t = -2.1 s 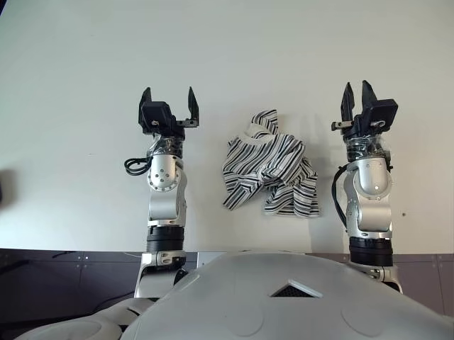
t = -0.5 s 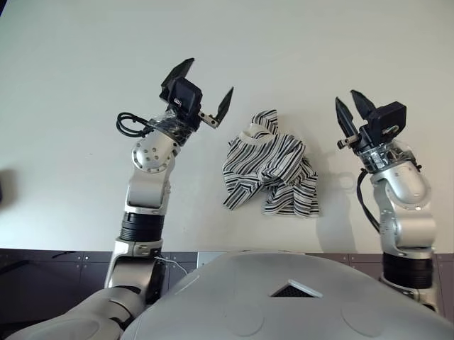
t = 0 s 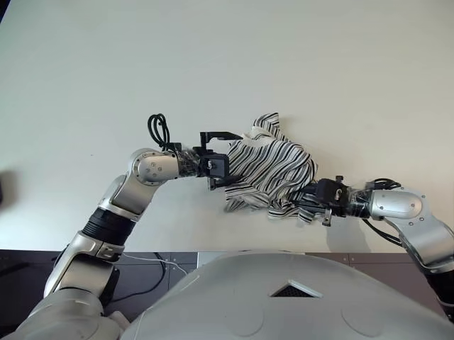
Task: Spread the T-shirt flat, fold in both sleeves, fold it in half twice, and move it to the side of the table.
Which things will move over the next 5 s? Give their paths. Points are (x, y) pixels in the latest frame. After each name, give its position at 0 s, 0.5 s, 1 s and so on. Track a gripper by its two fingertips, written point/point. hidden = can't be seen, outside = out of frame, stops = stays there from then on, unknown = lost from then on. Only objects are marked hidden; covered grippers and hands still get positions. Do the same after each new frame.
striped T-shirt: (271, 171) (338, 120) (338, 121) (338, 121) (337, 131) (338, 148) (340, 148) (339, 147) (348, 157) (363, 172) (359, 171)
left gripper: (243, 137)/(243, 176) (261, 146)/(269, 188) (257, 123)/(272, 163) (253, 115)/(270, 154) (253, 113)/(271, 151) (247, 119)/(266, 155) (239, 125)/(260, 160) (240, 126)/(260, 162) (254, 130)/(269, 169) (277, 136)/(281, 180) (302, 175)/(302, 208)
right gripper: (291, 202)/(296, 189) (362, 116)/(368, 101) (314, 158)/(317, 143) (313, 178)/(316, 165) (322, 150)/(327, 137) (346, 182)/(348, 168) (356, 195)/(359, 181) (354, 189)/(356, 180) (370, 191)/(371, 186) (400, 197)/(401, 193) (379, 192)/(380, 188)

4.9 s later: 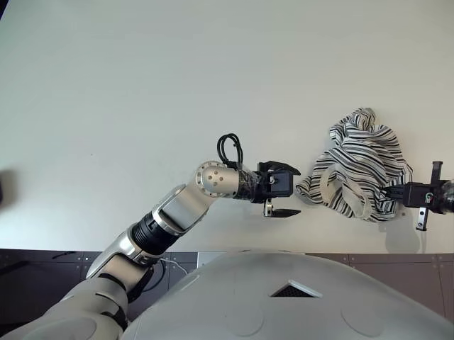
striped T-shirt: (360, 171) (357, 171) (351, 163) (343, 153) (323, 61) (302, 16) (289, 6) (293, 39) (299, 133) (290, 149) (286, 157)
left gripper: (301, 174)/(302, 211) (306, 183)/(306, 193) (303, 160)/(303, 165) (299, 129)/(299, 134) outside outside outside (220, 13)/(218, 21) (227, 136)/(224, 142) (211, 175)/(209, 180) (198, 171)/(195, 182)
right gripper: (380, 192)/(381, 188) (374, 194)/(375, 189) (378, 180)/(379, 174) (385, 162)/(385, 156) outside outside outside (419, 76)/(421, 67) (392, 165)/(390, 158) (371, 209)/(368, 203) (363, 214)/(364, 202)

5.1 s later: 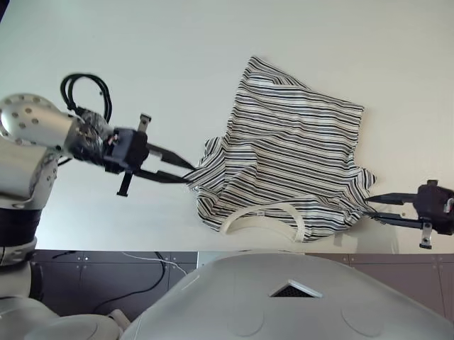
striped T-shirt: (285, 158) (286, 164) (284, 169) (279, 177) (279, 177) (277, 177) (274, 178) (273, 178) stops
left gripper: (196, 169)/(192, 181) (235, 167)/(232, 178) (218, 186)/(215, 196) (255, 153)/(252, 164) (239, 172)/(236, 182) (226, 185)/(223, 193) (222, 186)/(219, 195) (221, 187)/(219, 196) (219, 186)/(216, 194) (215, 182)/(212, 190) (212, 179)/(209, 186)
right gripper: (362, 213)/(364, 200) (342, 153)/(345, 141) (313, 169)/(315, 158) (323, 127)/(327, 111) (320, 115)/(324, 102) (324, 102)/(328, 91) (316, 106)/(320, 95) (312, 111)/(316, 100) (322, 108)/(327, 97) (332, 106)/(339, 96) (342, 105)/(349, 95)

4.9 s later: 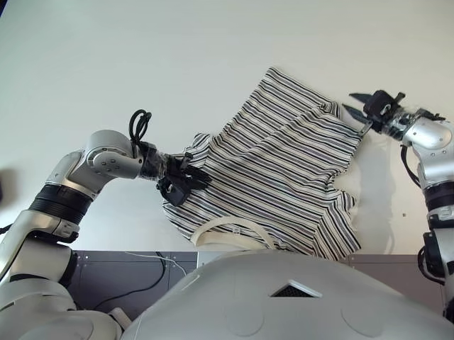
striped T-shirt: (271, 175) (271, 175) (271, 175) (271, 175) (272, 174) (279, 174) (277, 174) (277, 172) (279, 170) (285, 170) (307, 153)
left gripper: (212, 179)/(209, 186) (214, 180)/(210, 187) (214, 180)/(211, 187) (215, 181)/(211, 188) (216, 182)/(212, 188) (216, 184)/(213, 191) (214, 183)/(211, 191) (215, 180)/(211, 188) (217, 176)/(214, 185) (217, 183)/(214, 190) (258, 166)/(256, 177)
right gripper: (341, 103)/(348, 94) (343, 109)/(350, 101) (336, 116)/(346, 102) (335, 115)/(346, 98) (343, 106)/(354, 87) (361, 51)/(379, 30) (387, 140)/(403, 123) (373, 121)/(388, 106) (379, 95)/(398, 78) (346, 140)/(357, 124) (349, 121)/(357, 103)

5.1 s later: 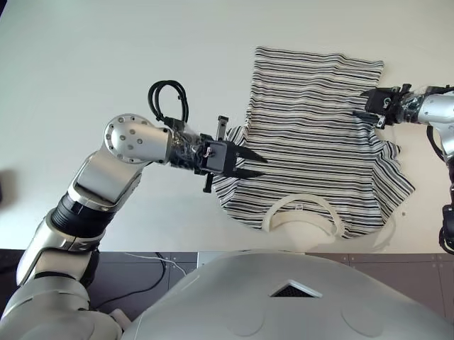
striped T-shirt: (312, 148) (298, 148) (284, 148) (272, 152) (272, 152) (272, 152) (272, 152) (272, 152) (274, 152) (280, 151) (280, 150)
left gripper: (268, 161)/(266, 174) (252, 142)/(251, 153) (236, 123)/(236, 132) (236, 120)/(238, 130) (171, 99)/(179, 104) (150, 173)/(158, 176) (165, 183)/(178, 189) (174, 176)/(181, 179) (183, 162)/(186, 166) (221, 165)/(223, 170) (227, 172)/(230, 180)
right gripper: (352, 113)/(360, 95) (376, 113)/(391, 95) (399, 113)/(422, 96) (394, 134)/(416, 118) (423, 152)/(445, 156) (431, 147)/(453, 151) (423, 140)/(451, 141) (410, 141)/(435, 141) (407, 140)/(432, 140) (398, 143)/(422, 144) (390, 152)/(411, 152)

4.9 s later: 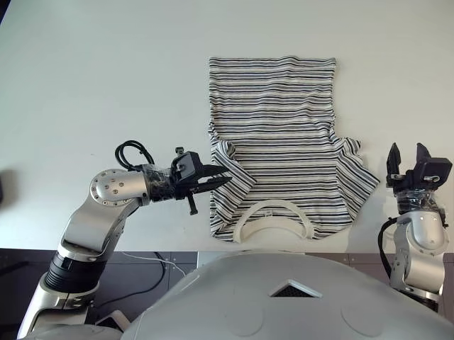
left gripper: (230, 169)/(233, 178) (218, 181)/(221, 189) (218, 176)/(221, 184) (217, 174)/(220, 182) (219, 174)/(221, 182) (218, 177)/(220, 185) (212, 184)/(215, 193) (211, 211)/(210, 223) (225, 219)/(218, 231) (230, 214)/(224, 222) (230, 215)/(226, 219)
right gripper: (394, 142)/(418, 142) (370, 191)/(386, 193) (362, 178)/(376, 182) (358, 174)/(365, 174) (330, 177)/(337, 176) (319, 188)/(326, 185) (333, 211)/(340, 202) (363, 209)/(373, 199) (360, 204)/(369, 195) (353, 215)/(360, 205) (348, 231)/(353, 220)

